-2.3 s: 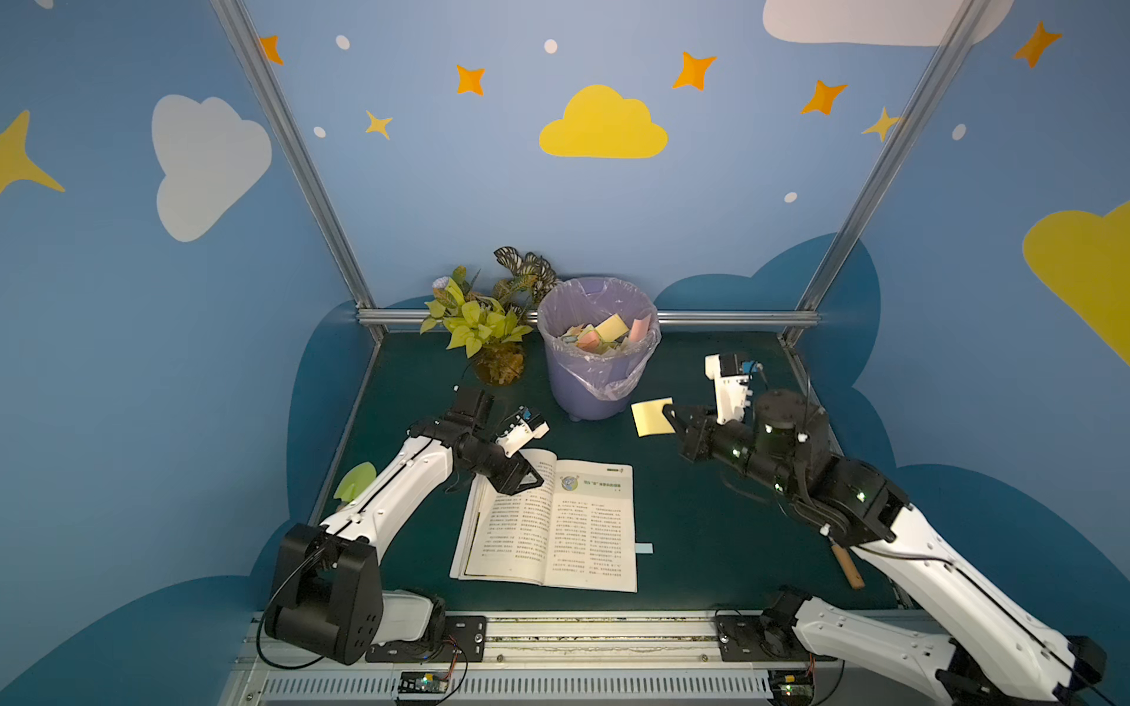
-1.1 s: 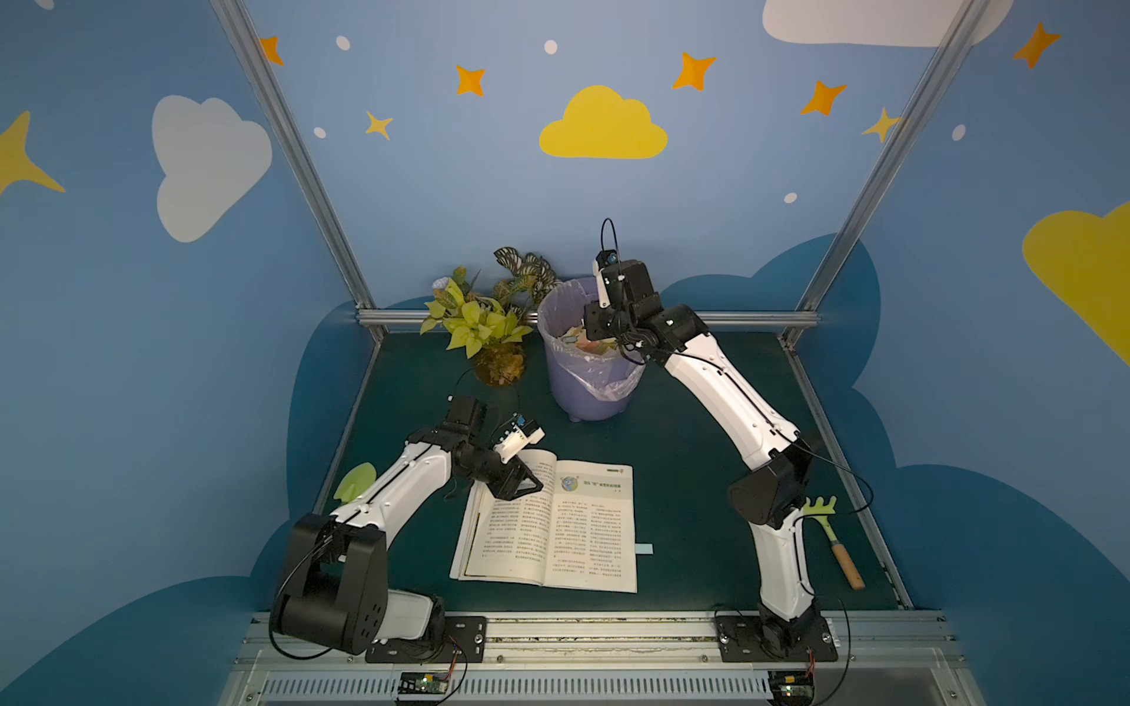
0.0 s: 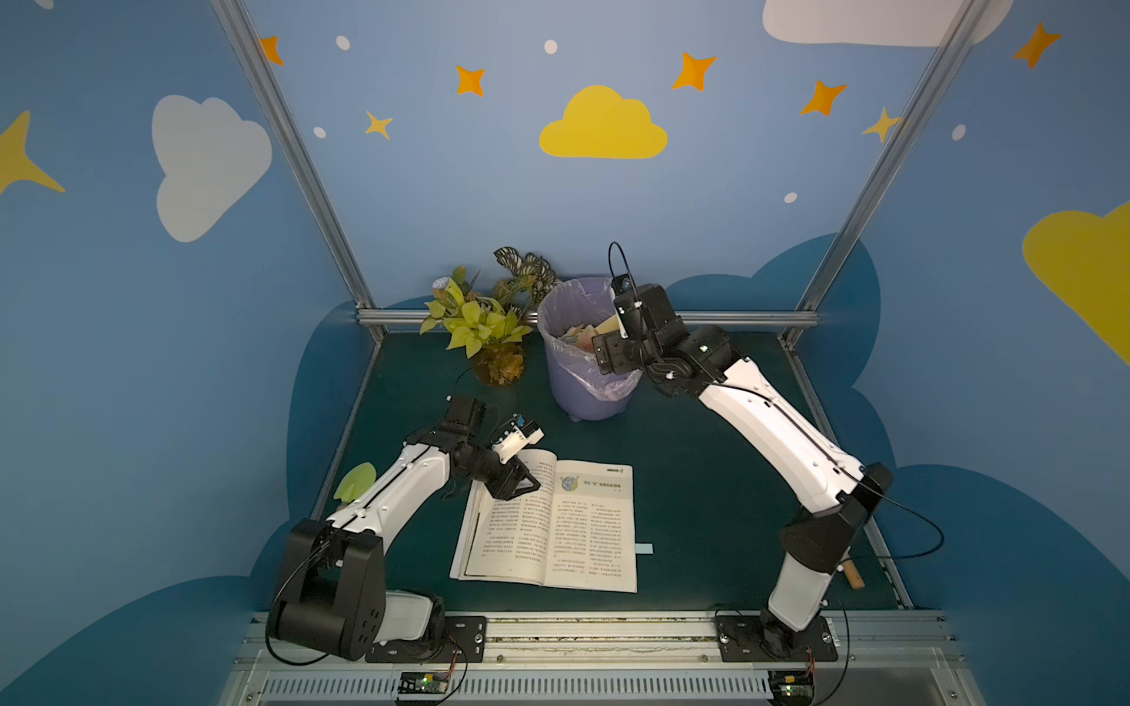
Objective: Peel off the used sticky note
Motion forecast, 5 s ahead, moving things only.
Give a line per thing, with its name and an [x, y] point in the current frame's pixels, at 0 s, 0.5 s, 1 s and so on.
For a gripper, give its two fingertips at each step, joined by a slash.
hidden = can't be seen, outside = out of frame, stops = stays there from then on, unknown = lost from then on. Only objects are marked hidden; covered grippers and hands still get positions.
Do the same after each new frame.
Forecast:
left gripper: [540, 484]/[537, 489] [516, 499]/[510, 505] [507, 524]/[501, 529] [507, 528]/[501, 534] [507, 529]/[502, 535] [508, 530]/[503, 536] [508, 533]/[503, 538] [508, 533]/[503, 538] [508, 531]/[503, 536] [507, 509]/[502, 514] [496, 469]/[492, 474]
right gripper: [591, 341]/[600, 365] [620, 466]/[625, 491] [612, 528]/[619, 548] [600, 538]/[610, 559] [600, 539]/[611, 561] [591, 539]/[604, 561] [577, 542]/[592, 565] [570, 545]/[588, 569] [563, 546]/[582, 571] [519, 537]/[540, 567] [484, 544]/[503, 572]

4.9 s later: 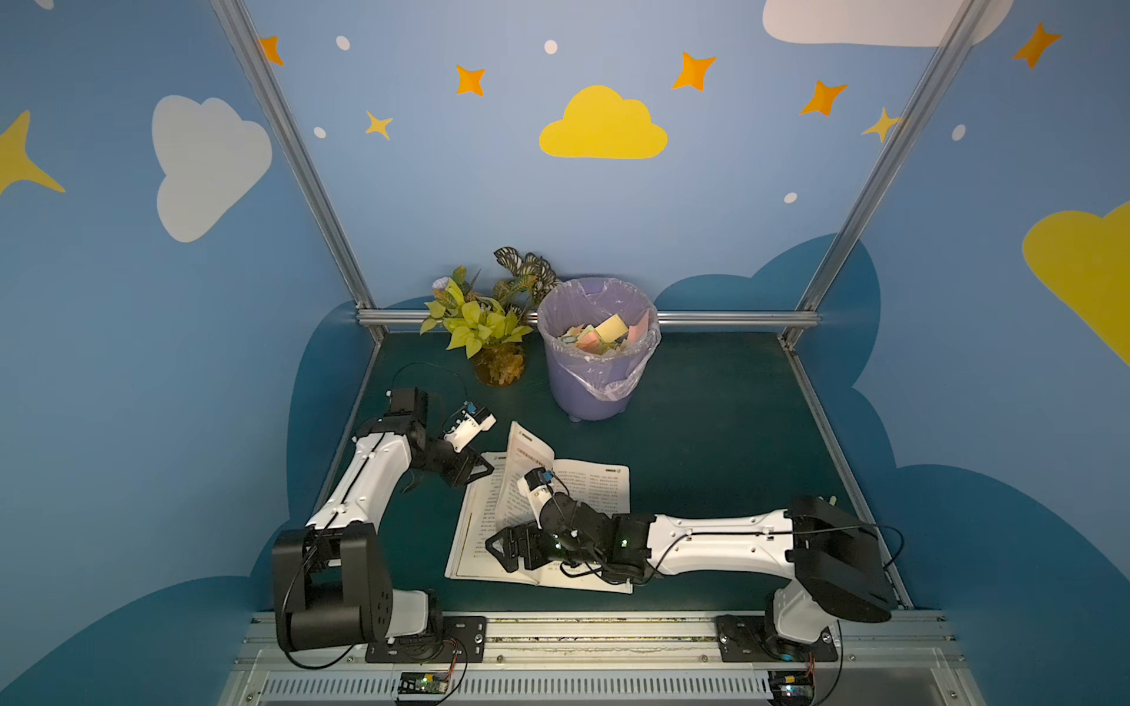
left gripper: [494, 468]/[491, 473] [504, 474]/[501, 479] [526, 488]/[522, 493] [559, 509]/[554, 514] [587, 517]/[581, 522] [603, 514]/[597, 519] [609, 515]/[604, 521] [609, 515]/[604, 521] [609, 515]/[604, 521] [609, 518]/[604, 524] [586, 493]/[581, 498]
right gripper: [486, 542]/[505, 570] [472, 561]/[491, 585] [511, 562]/[527, 585] [600, 544]/[610, 568] [631, 534]/[638, 558] [628, 536]/[637, 559] [625, 535]/[632, 558] [621, 537]/[628, 560] [609, 552]/[614, 563] [609, 559]/[613, 565] [624, 515]/[627, 522]

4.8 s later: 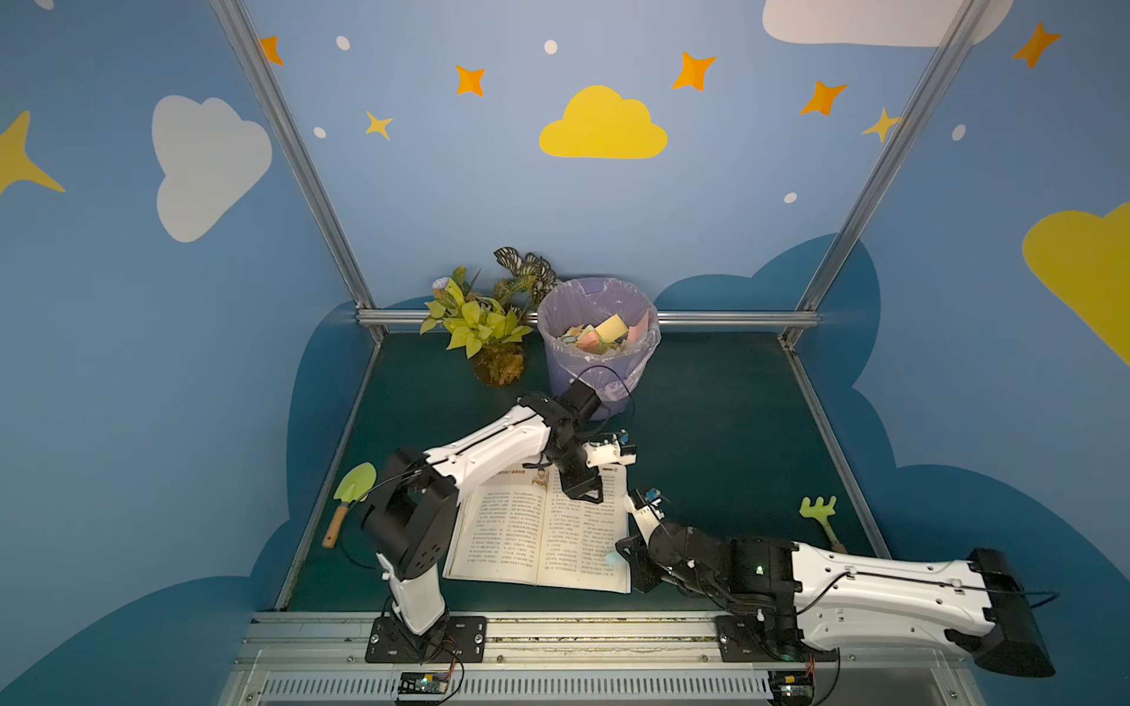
light blue sticky note: [618, 558] [633, 477] [640, 392] [614, 338] [591, 329] hidden hidden hidden hidden hidden hidden
left gripper: [604, 498]/[599, 503] [560, 486]/[556, 491] [534, 477]/[531, 483] [535, 478]/[531, 484] [535, 480]/[531, 485] [535, 481]/[531, 487] [535, 482]/[531, 487] [534, 482]/[530, 487] [531, 480]/[528, 485] [519, 481]/[515, 486] [503, 488]/[498, 494]
right gripper: [616, 545]/[620, 552] [636, 469]/[638, 475] [644, 384]/[646, 390] [614, 330]/[616, 337] [586, 321]/[592, 335] [596, 324]/[603, 347] [583, 321]/[591, 341] [589, 328]/[596, 350] [586, 321]/[591, 343] [580, 328]/[586, 351] [582, 376]/[593, 400]

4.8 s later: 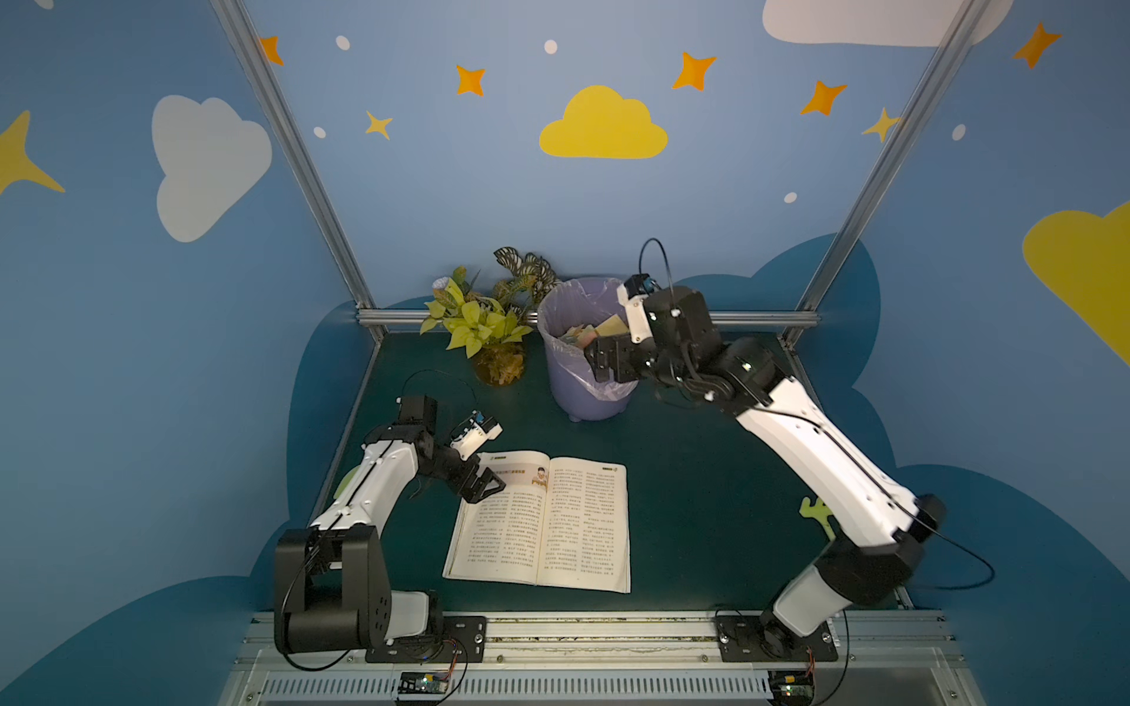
magazine: [542, 521] [540, 522] [538, 523] [534, 524] [520, 523] [503, 523] [499, 527] [492, 525] [479, 520] [473, 515] [470, 511]
left gripper: [507, 484]/[501, 489] [499, 493]/[494, 499] [492, 503]/[487, 509] [489, 510]/[483, 516] [489, 510]/[484, 516] [483, 504]/[477, 509] [472, 499]/[467, 504] stops
right gripper: [584, 349]/[593, 374] [580, 406]/[593, 429] [575, 464]/[592, 484] [568, 501]/[587, 521] [542, 502]/[561, 525] [511, 503]/[527, 527] [522, 507]/[534, 527] [521, 507]/[533, 522] [503, 502]/[516, 514] [487, 497]/[500, 510] [477, 493]/[491, 509]

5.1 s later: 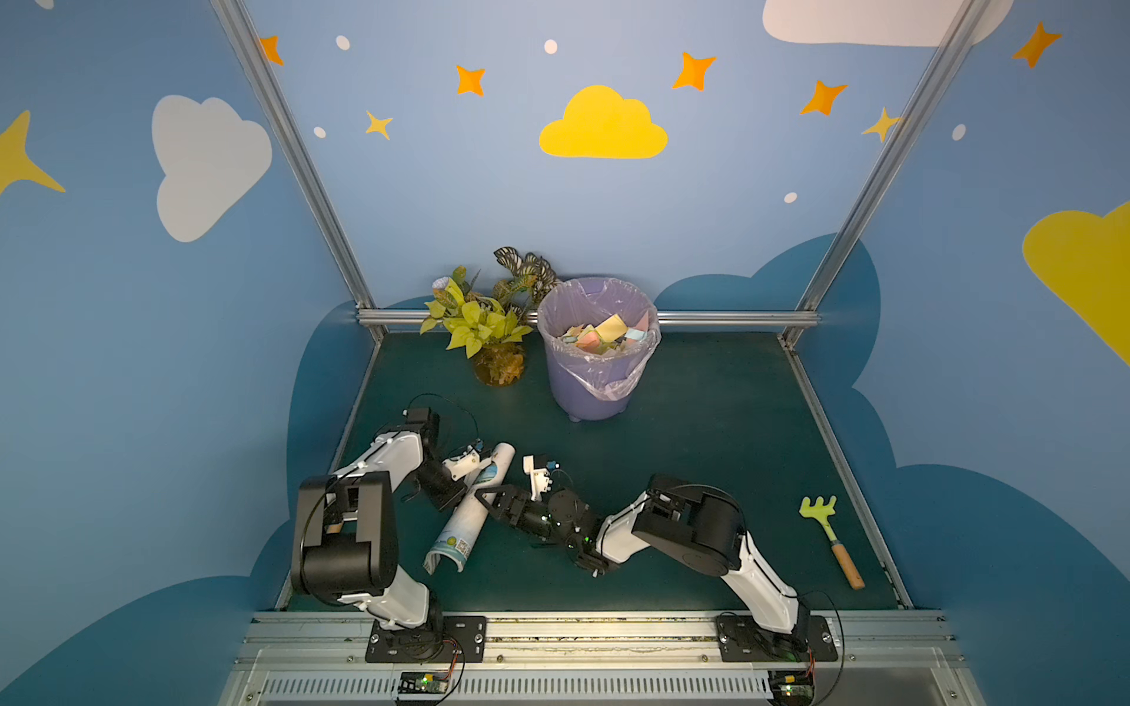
magazine: [470, 510] [497, 514] [524, 519] [634, 499] [620, 517] [591, 526] stops
left gripper: [464, 499]/[459, 505] [471, 494]/[466, 499] [478, 489]/[473, 494] [486, 488]/[480, 493] [487, 488]/[482, 494] [502, 503]/[497, 508] [529, 507]/[524, 512] [541, 495]/[536, 501] [536, 479]/[531, 488] [519, 459]/[512, 477] [512, 448]/[505, 471]
right gripper: [475, 492]/[489, 508] [508, 497]/[523, 517] [542, 501]/[556, 526] [588, 491]/[589, 525] [529, 517]/[525, 545] [556, 499]/[553, 529] [606, 505]/[607, 531] [619, 517]/[624, 538] [658, 493]/[662, 515] [745, 443]/[741, 468] [737, 436]/[734, 458]

